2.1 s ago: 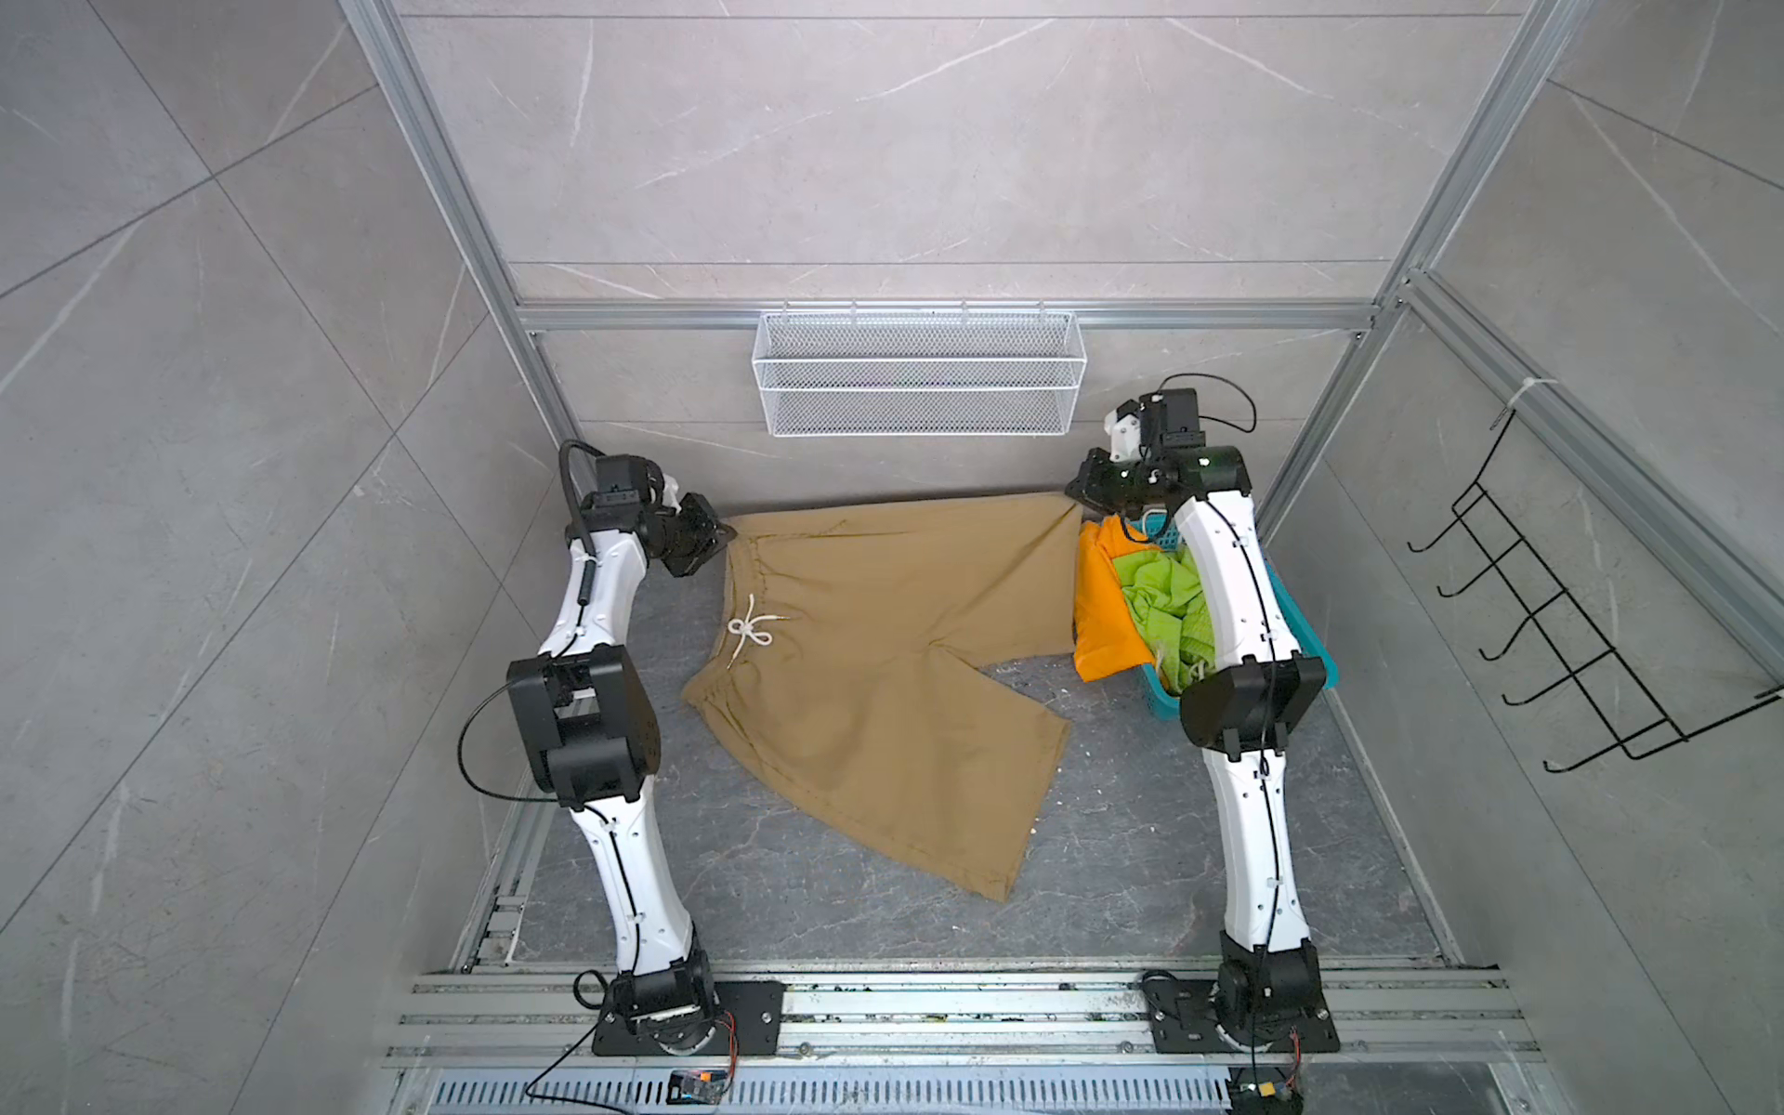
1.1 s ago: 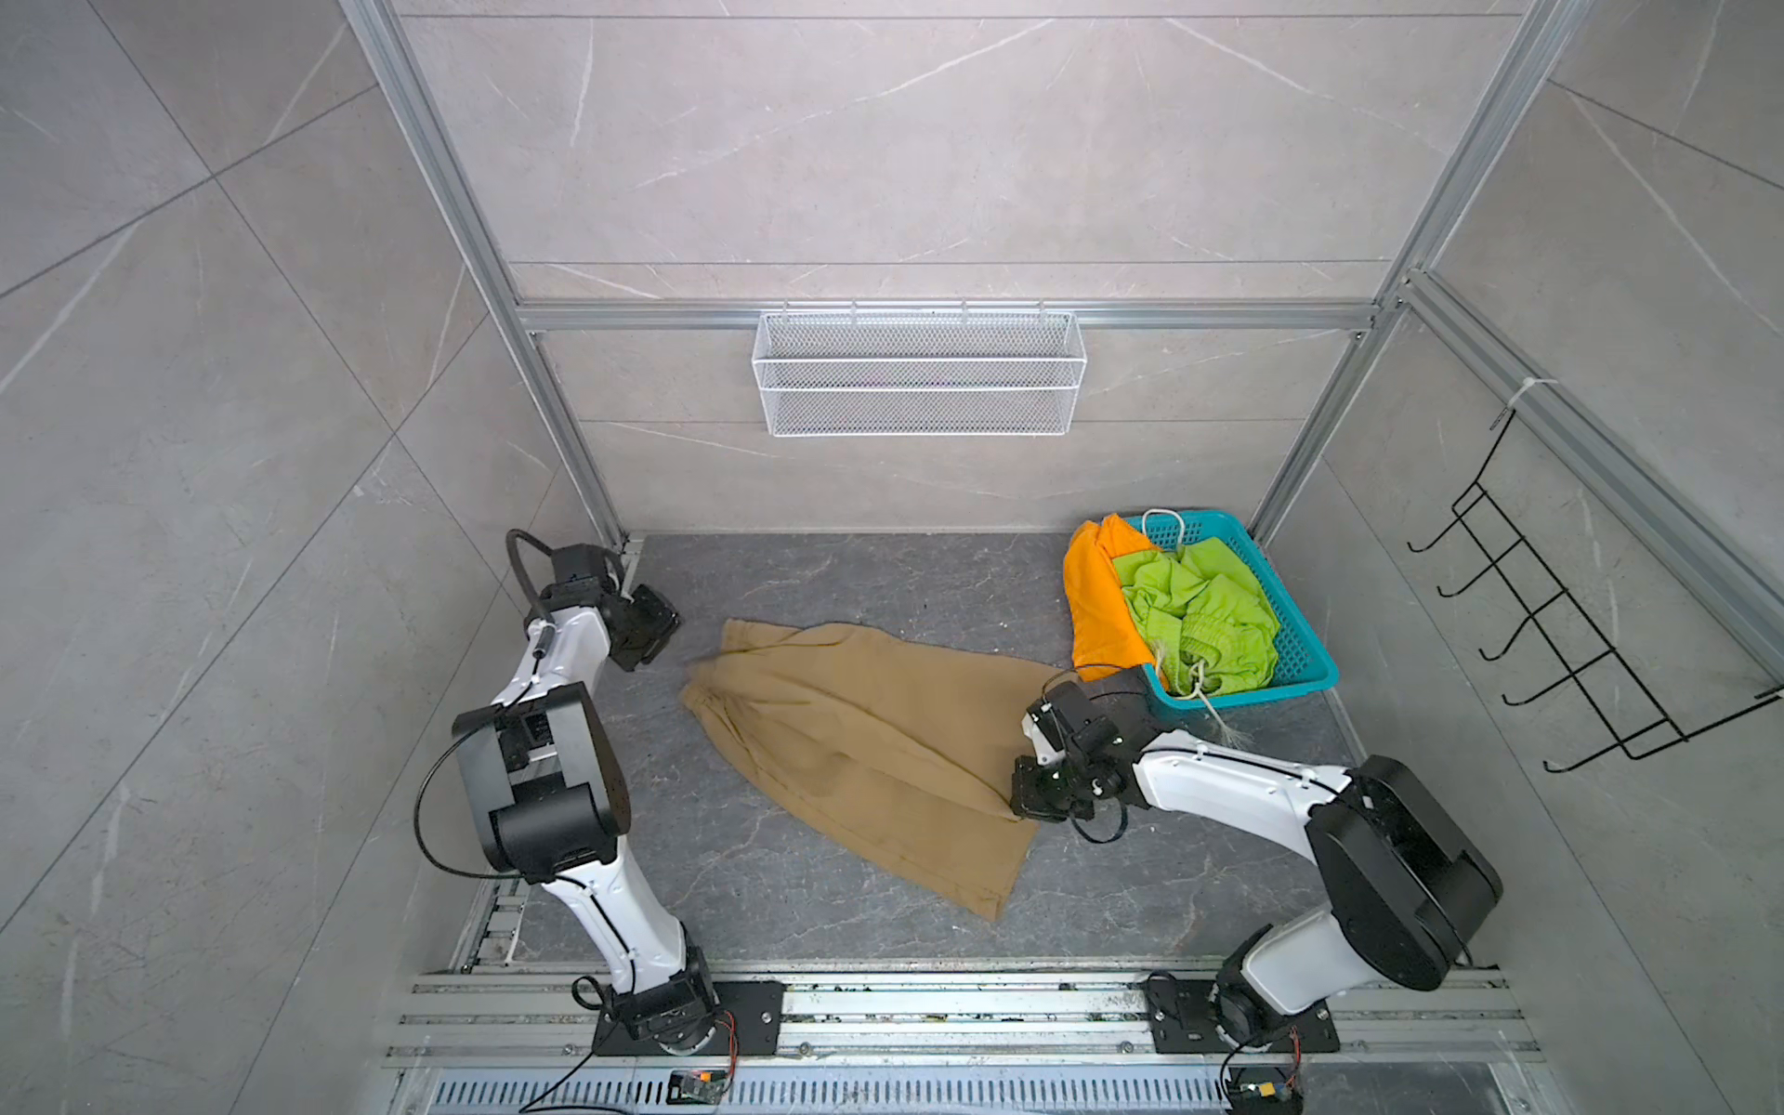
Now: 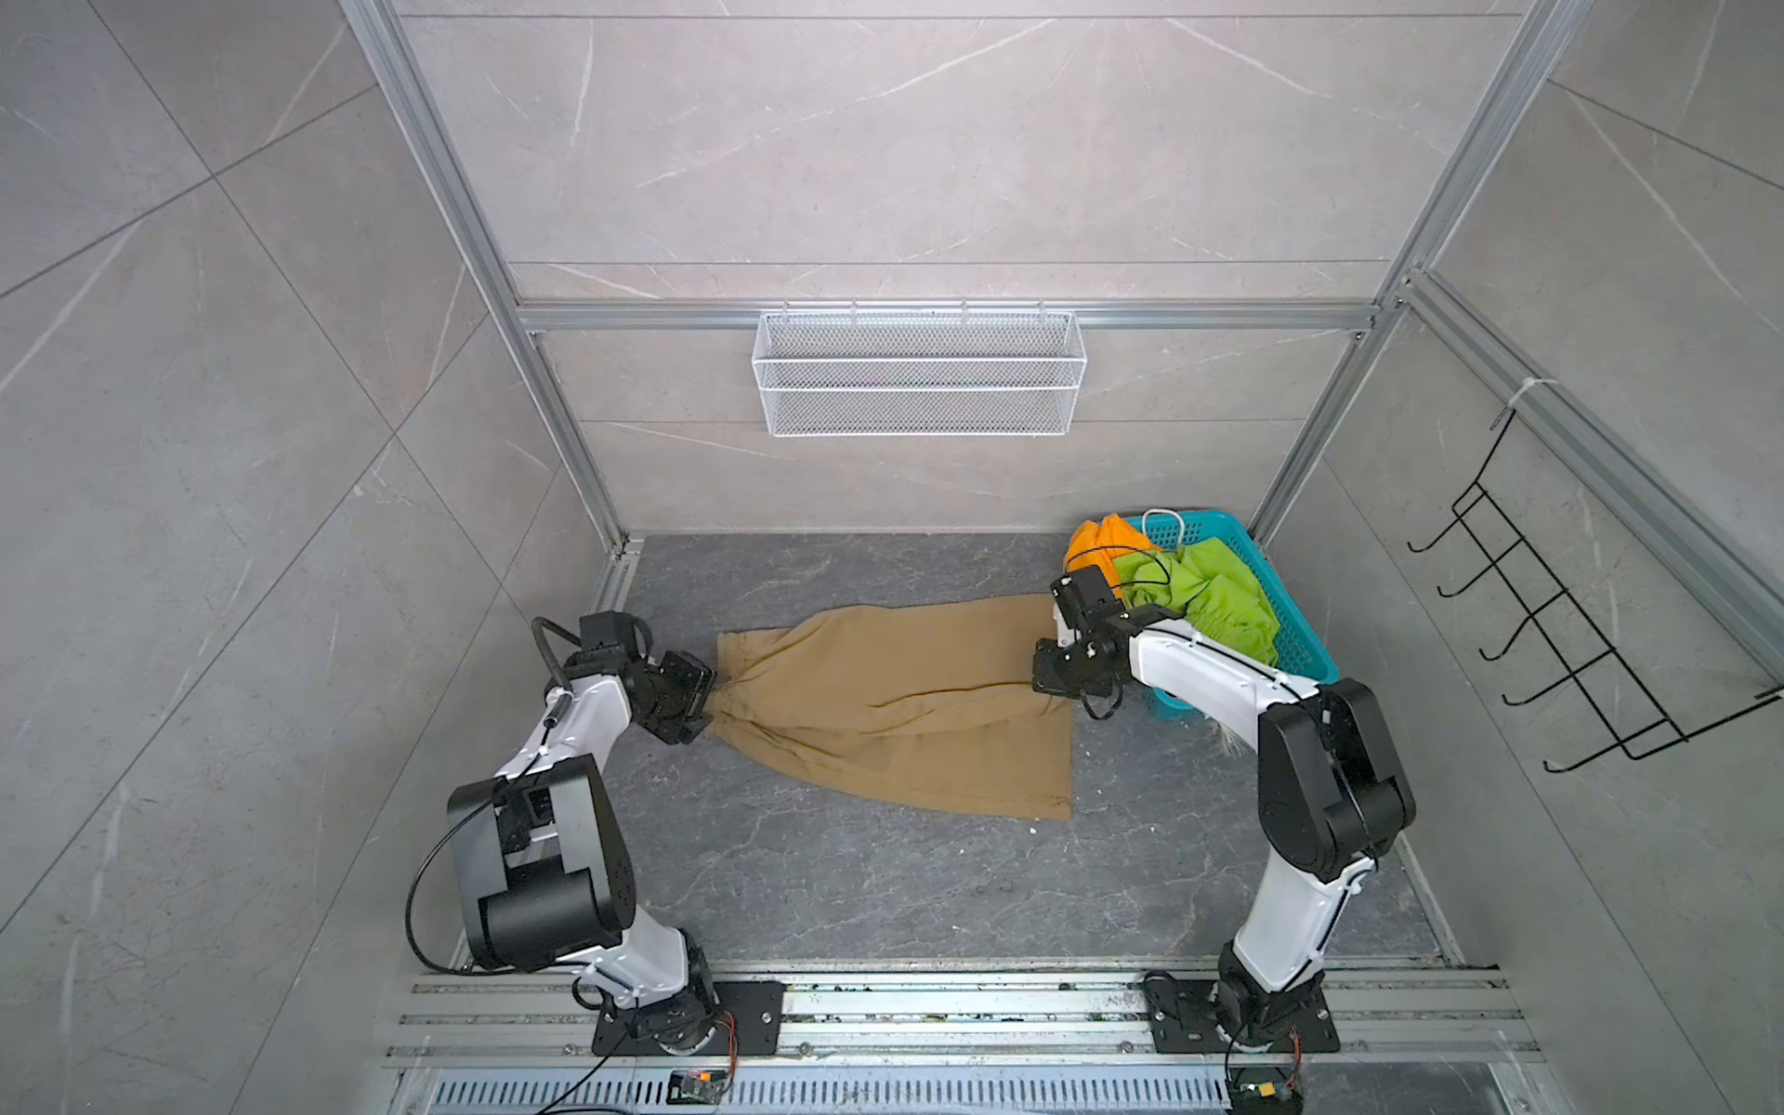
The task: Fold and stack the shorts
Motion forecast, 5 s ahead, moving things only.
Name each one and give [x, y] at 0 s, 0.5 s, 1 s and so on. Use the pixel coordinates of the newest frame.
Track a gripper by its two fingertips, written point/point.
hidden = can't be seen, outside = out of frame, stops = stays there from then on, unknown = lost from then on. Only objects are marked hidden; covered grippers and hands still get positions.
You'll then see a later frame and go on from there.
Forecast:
robot's left gripper: [709, 714]/[725, 679] [723, 704]/[723, 703] [695, 677]/[695, 676] [707, 720]/[708, 719] [714, 722]/[715, 721] [715, 725]/[715, 724] [706, 741]/[720, 714] [704, 676]/[754, 631] [742, 768]/[783, 717] [670, 699]/[720, 662] [702, 741]/[741, 715]
robot's right gripper: [1045, 683]/[1047, 684] [1047, 680]/[1049, 680] [1038, 709]/[1040, 710] [1045, 763]/[1047, 764] [1030, 755]/[1070, 760] [1065, 801]/[1067, 802] [1050, 788]/[1097, 793] [978, 742]/[1035, 757] [1015, 758]/[1070, 780] [1007, 704]/[1064, 721] [1009, 714]/[1066, 729]

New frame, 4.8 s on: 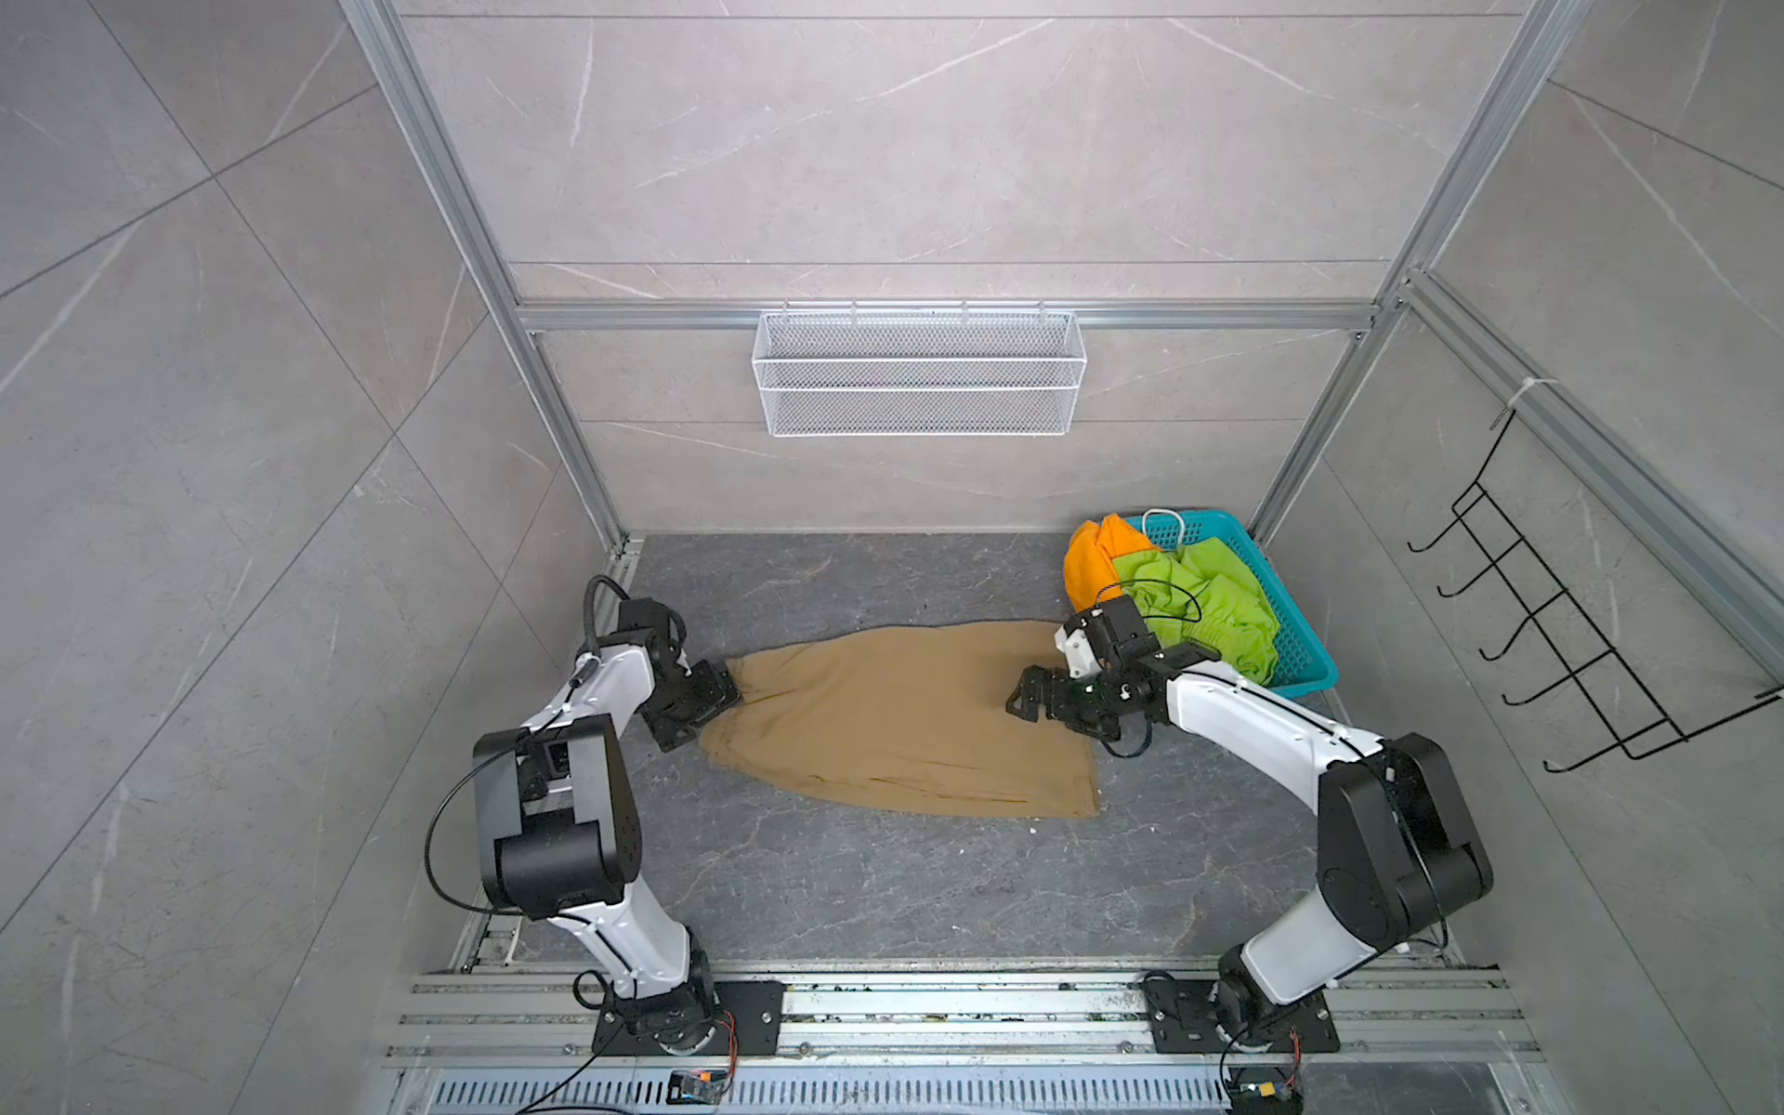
tan shorts: [917, 719] [920, 719] [934, 719] [923, 677] [914, 669] [919, 669] [920, 669] [920, 669] [915, 665] [883, 659] [895, 660]
robot's left gripper: [694, 732]/[738, 702] [710, 748]/[746, 728] [751, 732]/[753, 731] [743, 664]/[746, 663] [757, 627]/[760, 626] [769, 629]/[772, 628] [769, 630]/[772, 629] [767, 619]/[769, 619] [767, 620]/[770, 619] [734, 590]/[737, 590] [818, 580]/[821, 581]
robot's right gripper: [1008, 708]/[1065, 724] [1009, 717]/[1065, 733] [1007, 724]/[1063, 741] [989, 675]/[1043, 692] [931, 590]/[977, 621] [839, 580]/[873, 618] [824, 563]/[860, 599] [858, 582]/[894, 626] [837, 679]/[873, 722] [897, 634]/[928, 682] [990, 660]/[1026, 707]

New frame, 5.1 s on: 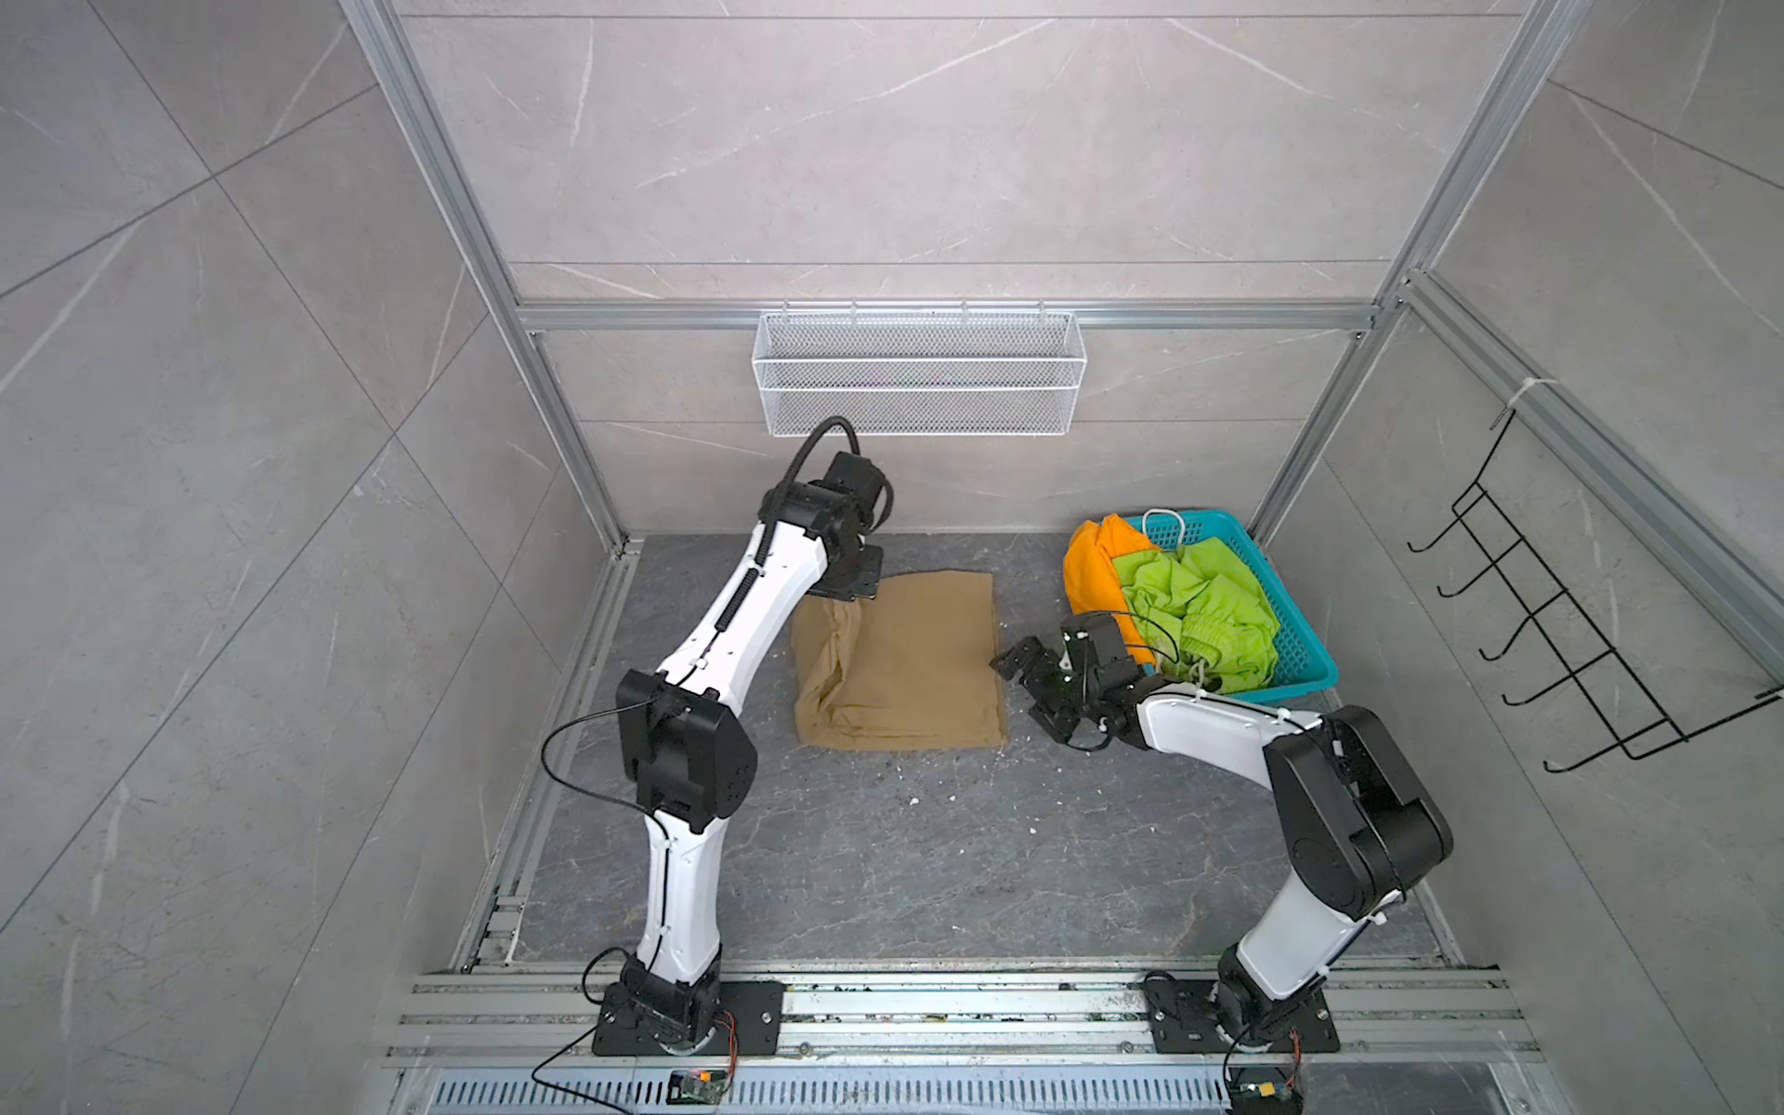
tan shorts: [900, 661] [926, 672] [926, 671] [928, 669] [928, 669] [937, 669] [947, 673] [951, 676] [953, 677] [929, 682] [802, 679]
robot's left gripper: [843, 580]/[845, 580] [926, 614]/[937, 615] [904, 593]/[969, 597] [849, 678]/[900, 651] [866, 710]/[912, 681] [861, 663]/[910, 636] [868, 722]/[918, 696] [847, 663]/[905, 651] [843, 680]/[895, 669] [860, 686]/[861, 686] [690, 668]/[690, 668]
robot's right gripper: [992, 664]/[1028, 710] [983, 682]/[1018, 727] [1000, 663]/[1041, 704] [934, 625]/[976, 660] [957, 670]/[994, 686] [986, 650]/[988, 650] [1007, 704]/[1015, 706] [1003, 663]/[1064, 679] [1025, 687]/[1086, 706] [1023, 683]/[1082, 704] [963, 684]/[1018, 704]

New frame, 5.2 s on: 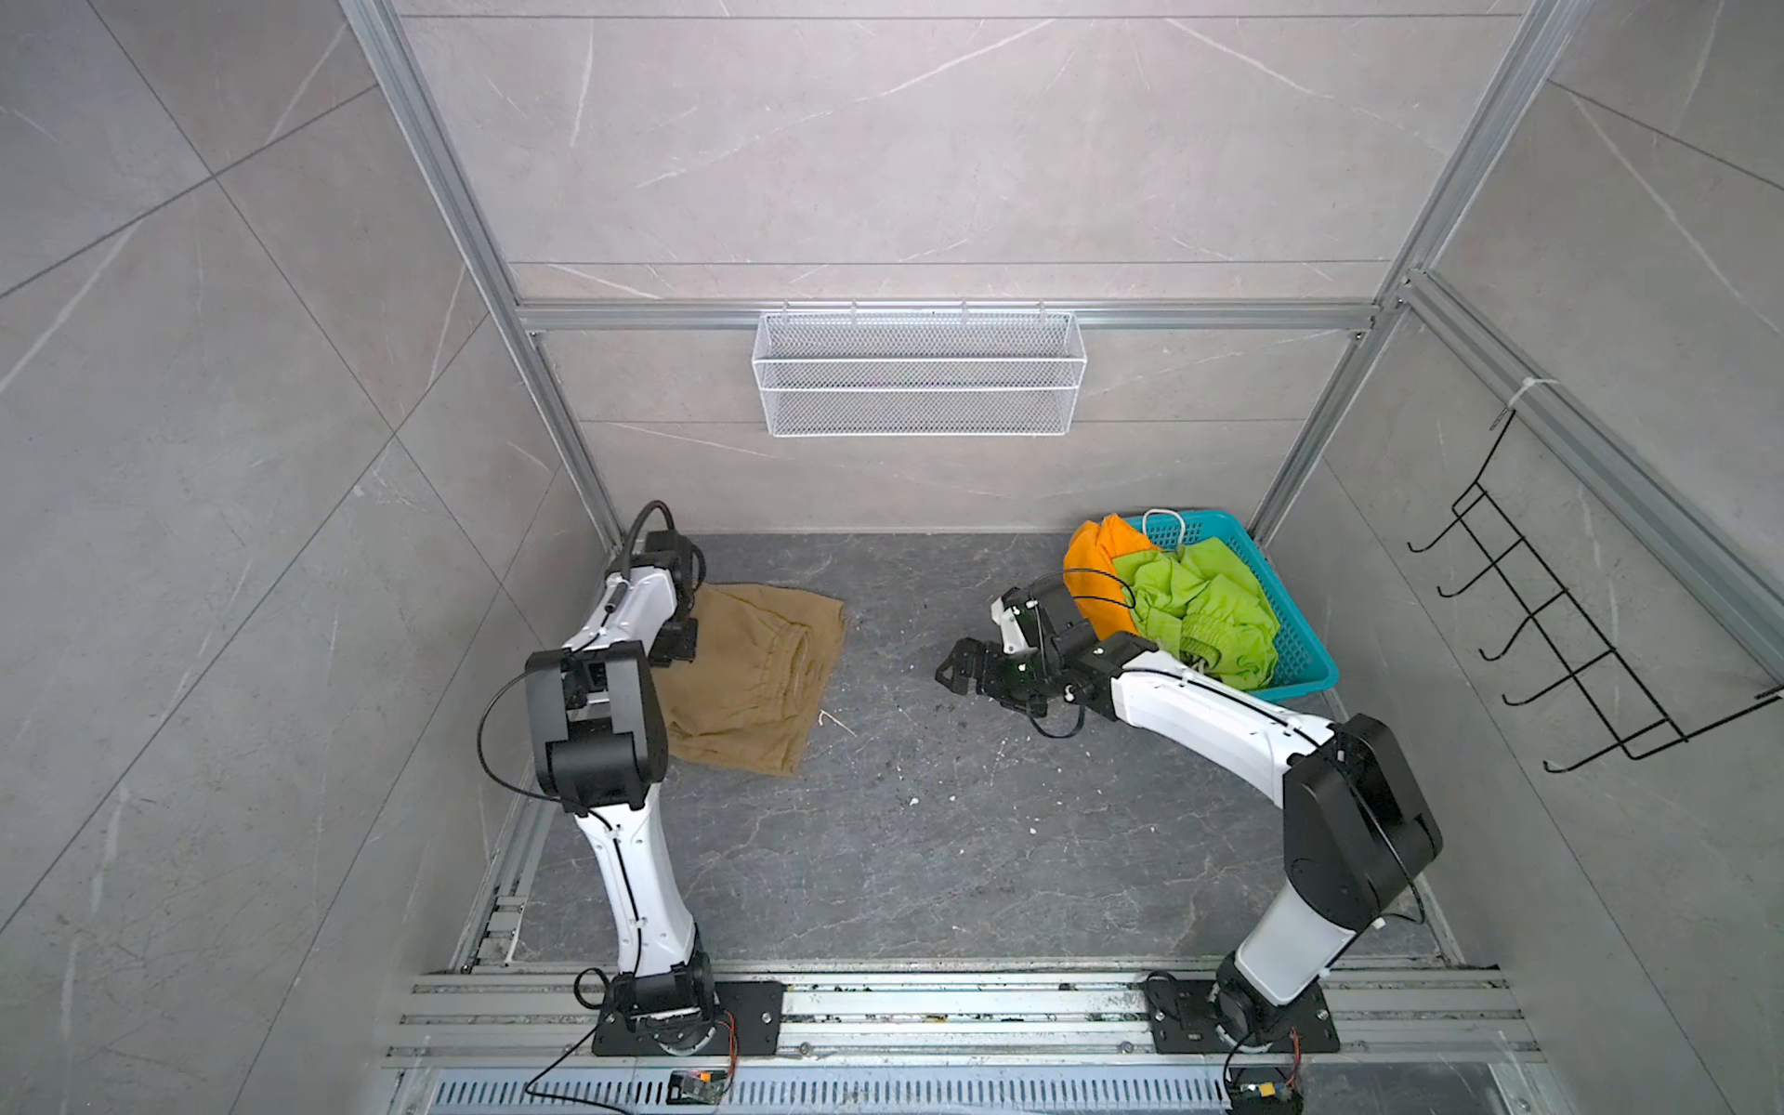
tan shorts: [741, 677] [699, 666] stops
lime green shorts: [1199, 613] [1199, 613] [1199, 613] [1199, 613] [1199, 612] [1199, 610] [1133, 581] [1043, 644] [1051, 639] [1040, 625] [955, 651]
robot's left gripper: [643, 659]/[644, 659] [604, 663]/[605, 663] [585, 655]/[649, 641] [800, 544]/[866, 557] [939, 542]/[995, 585] [952, 547]/[1011, 584] [788, 548]/[857, 543] [784, 632]/[847, 615] [831, 652]/[891, 634] [790, 663]/[844, 634] [692, 630]/[736, 587]
robot's right gripper: [938, 675]/[993, 694] [928, 667]/[983, 684] [965, 634]/[1022, 653] [1151, 589]/[1212, 626] [1150, 628]/[1174, 646] [1188, 565]/[1190, 567] [969, 521]/[978, 524] [951, 610]/[1012, 626] [958, 685]/[1016, 697] [950, 680]/[954, 681] [791, 592]/[802, 593]

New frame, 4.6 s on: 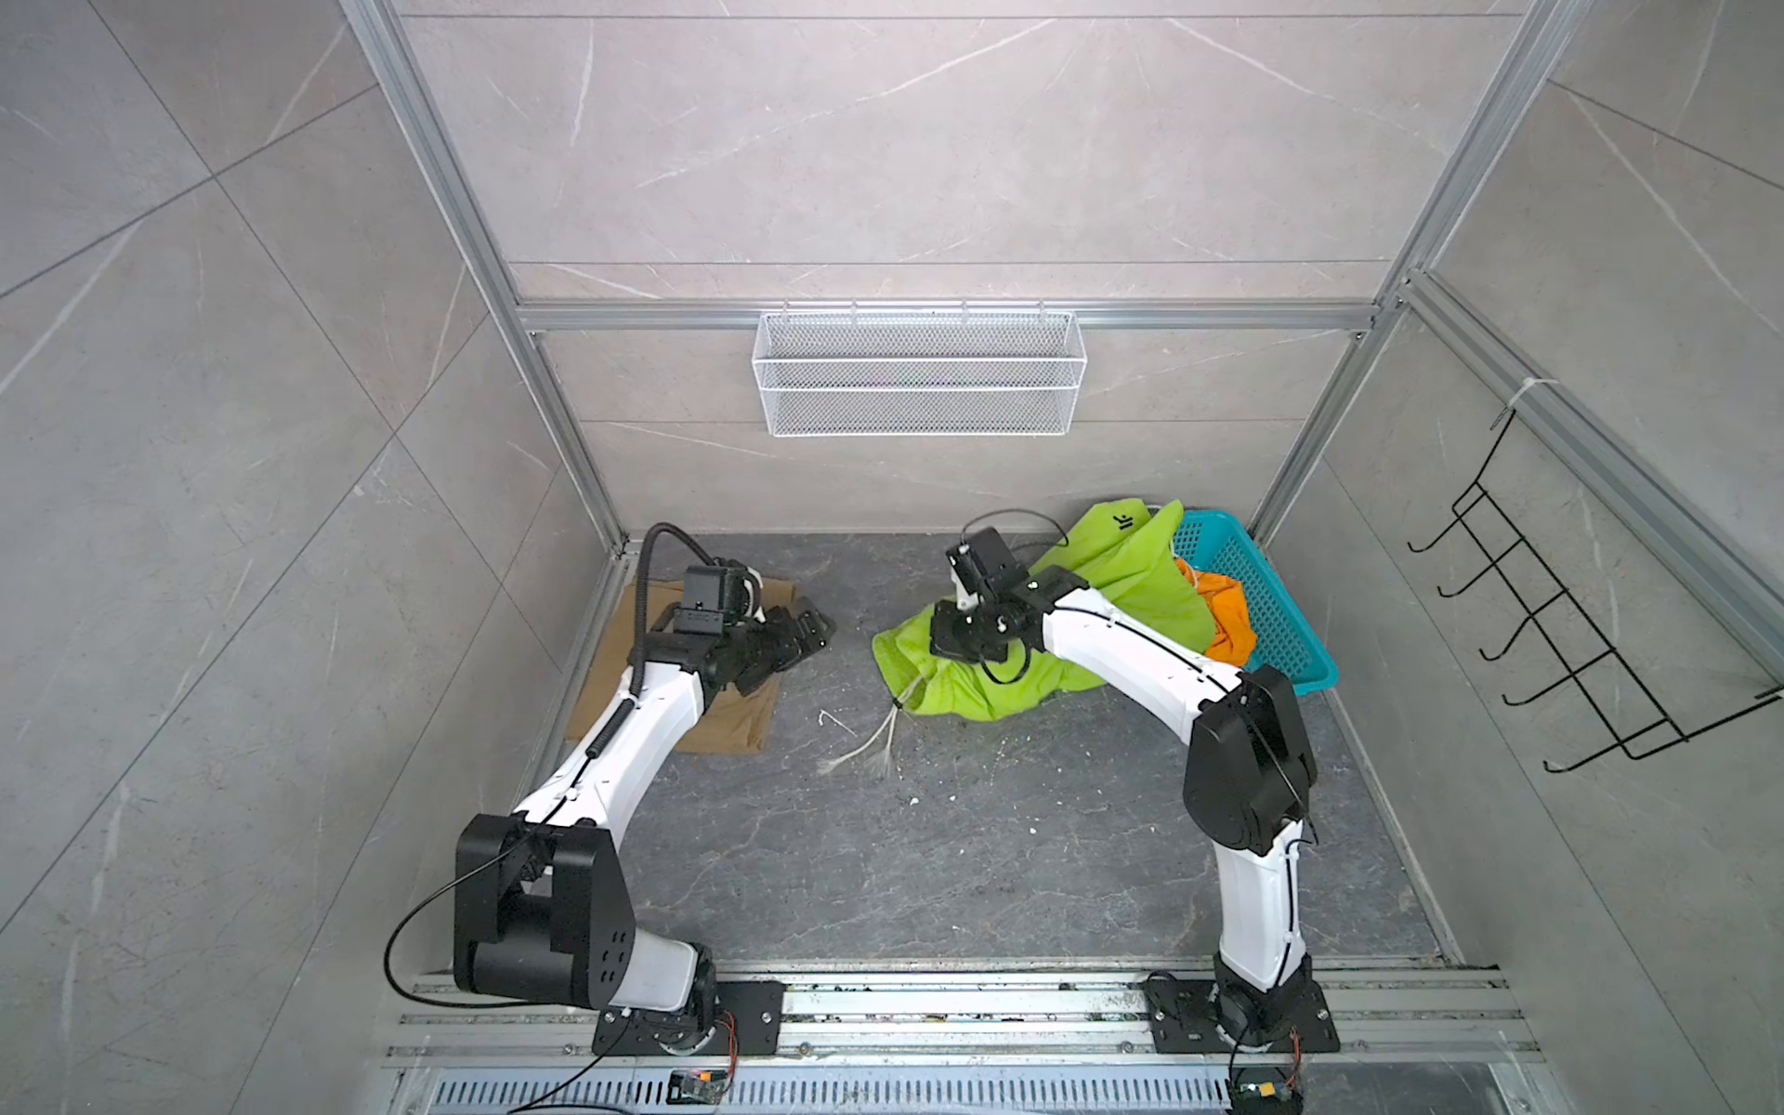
lime green shorts: [1037, 622] [935, 659] [918, 664] [920, 663] [920, 663] [923, 661] [934, 622] [940, 638] [941, 649] [940, 658] [942, 667]
robot's left gripper: [776, 656]/[827, 624] [687, 636]/[731, 592] [717, 674]/[757, 629] [745, 713]/[786, 669] [757, 752]/[798, 707] [782, 758]/[806, 731] [796, 595]/[797, 595] [800, 568]/[801, 568] [748, 709]/[798, 674] [753, 741]/[801, 701] [735, 740]/[778, 696]
robot's right gripper: [933, 645]/[937, 646] [789, 654]/[819, 655] [938, 667]/[1000, 682] [962, 625]/[1010, 645] [980, 629]/[982, 629] [987, 619]/[988, 619] [1032, 576]/[1034, 577] [1069, 654]/[1071, 655] [1063, 705]/[1123, 730] [1057, 658]/[1115, 681] [1037, 625]/[1076, 640]

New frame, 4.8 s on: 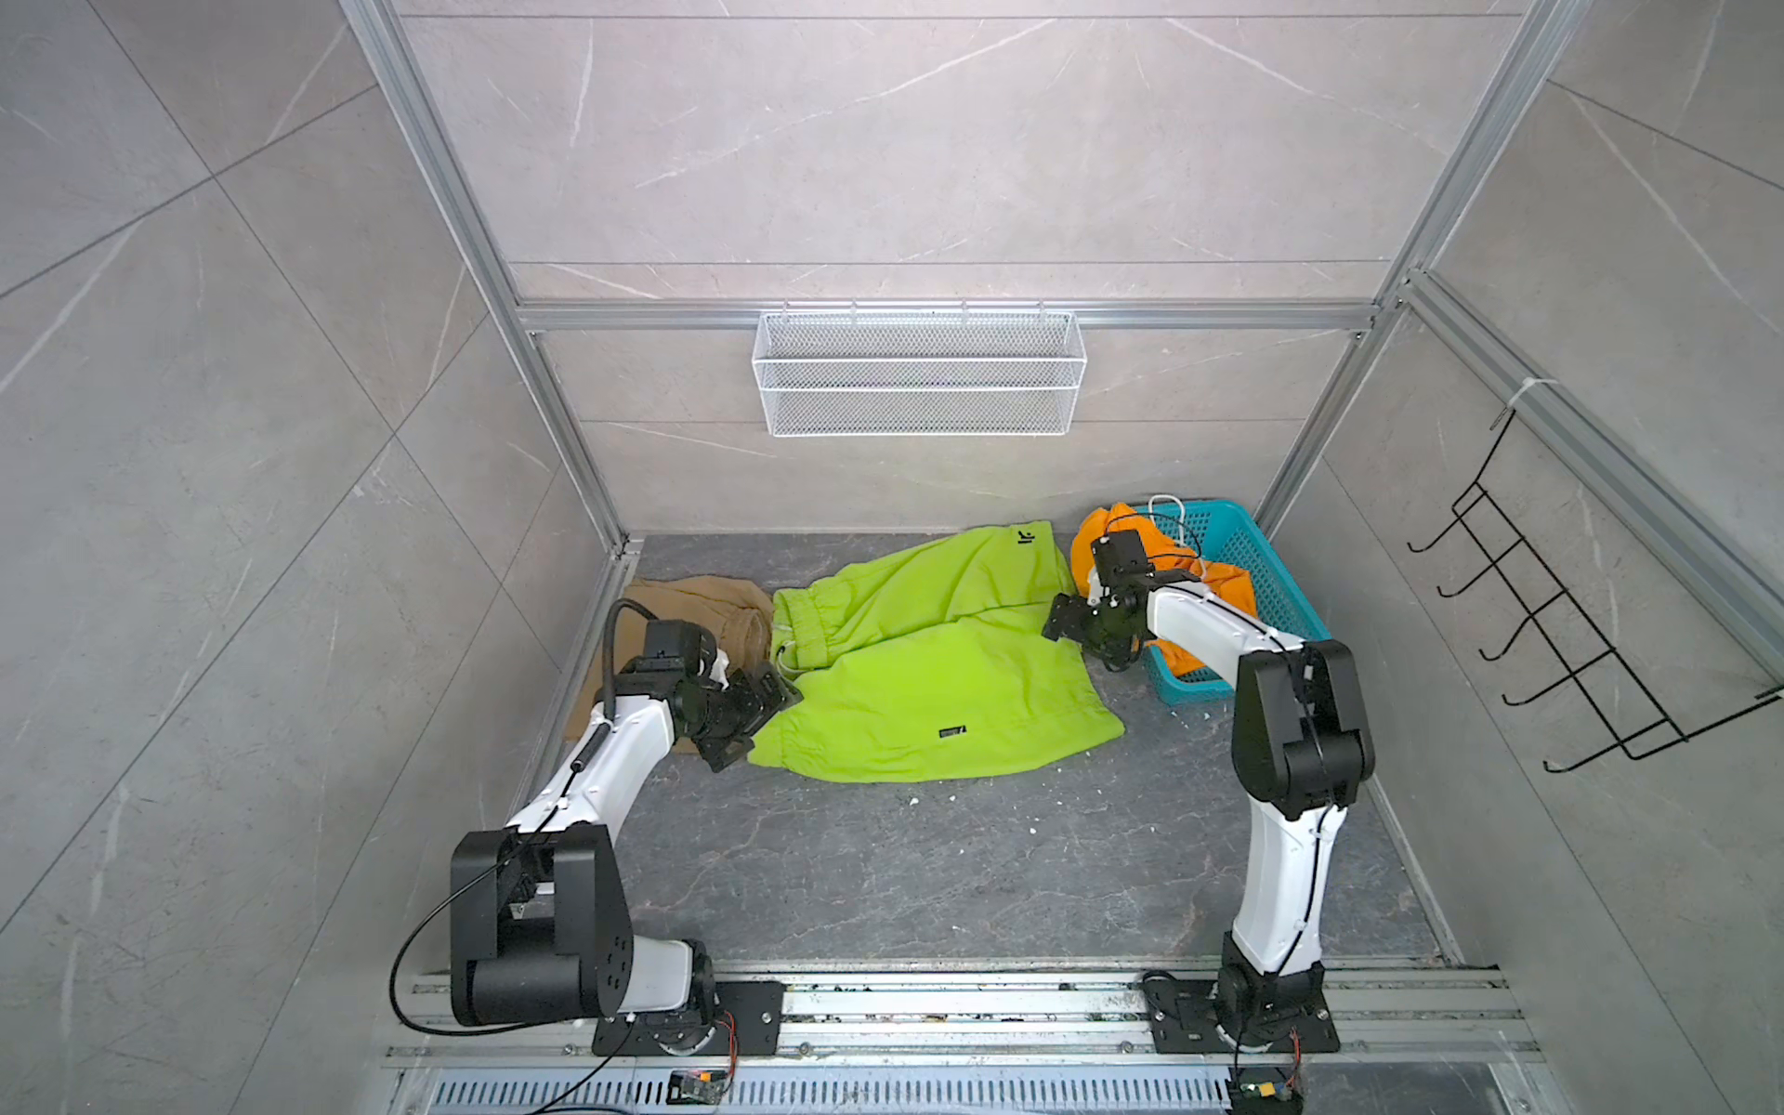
lime green shorts: [939, 663] [946, 673] [952, 682] [959, 691] [963, 691] [967, 691] [973, 691] [970, 686] [926, 661] [941, 661] [945, 661]
robot's left gripper: [751, 740]/[796, 698] [741, 743]/[781, 697] [752, 759]/[789, 712] [745, 726]/[782, 680] [811, 639]/[848, 615] [826, 655]/[852, 641] [849, 641]/[850, 640] [837, 591]/[838, 591] [786, 540]/[786, 539] [777, 637]/[822, 600] [798, 735]/[842, 694]
robot's right gripper: [1044, 632]/[1091, 651] [1049, 630]/[1056, 632] [1099, 663]/[1101, 664] [1121, 765]/[1131, 769] [1064, 674]/[1129, 689] [1019, 716]/[1081, 727] [1016, 726]/[1078, 737] [1017, 726]/[1078, 737] [1031, 720]/[1093, 733] [1045, 693]/[1107, 708] [1074, 706]/[1124, 723]

